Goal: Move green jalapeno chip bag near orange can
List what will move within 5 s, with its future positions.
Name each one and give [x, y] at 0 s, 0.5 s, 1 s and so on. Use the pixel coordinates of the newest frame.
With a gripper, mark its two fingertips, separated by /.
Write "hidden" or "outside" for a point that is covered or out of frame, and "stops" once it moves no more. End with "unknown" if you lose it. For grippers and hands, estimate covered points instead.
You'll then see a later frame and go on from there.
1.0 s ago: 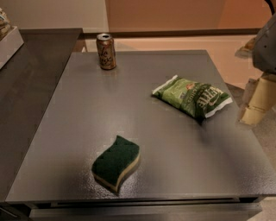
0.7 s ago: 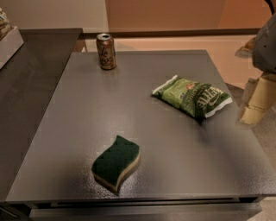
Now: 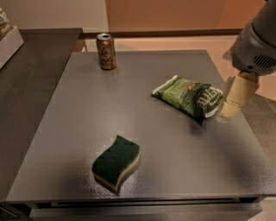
green jalapeno chip bag: [192, 97] [192, 97] [192, 97] [192, 97] [192, 97] [190, 96] [189, 92] [184, 79] [177, 67] [168, 62] [157, 59]
robot gripper: [222, 120]/[225, 57] [206, 116]/[216, 62] [197, 112]/[210, 66] [191, 112]/[204, 71] [185, 109]/[198, 79] [186, 103]/[192, 89] [186, 95]/[189, 88] [181, 82]/[184, 75] [174, 70]/[177, 64] [166, 65]/[169, 59] [155, 61]/[158, 56]

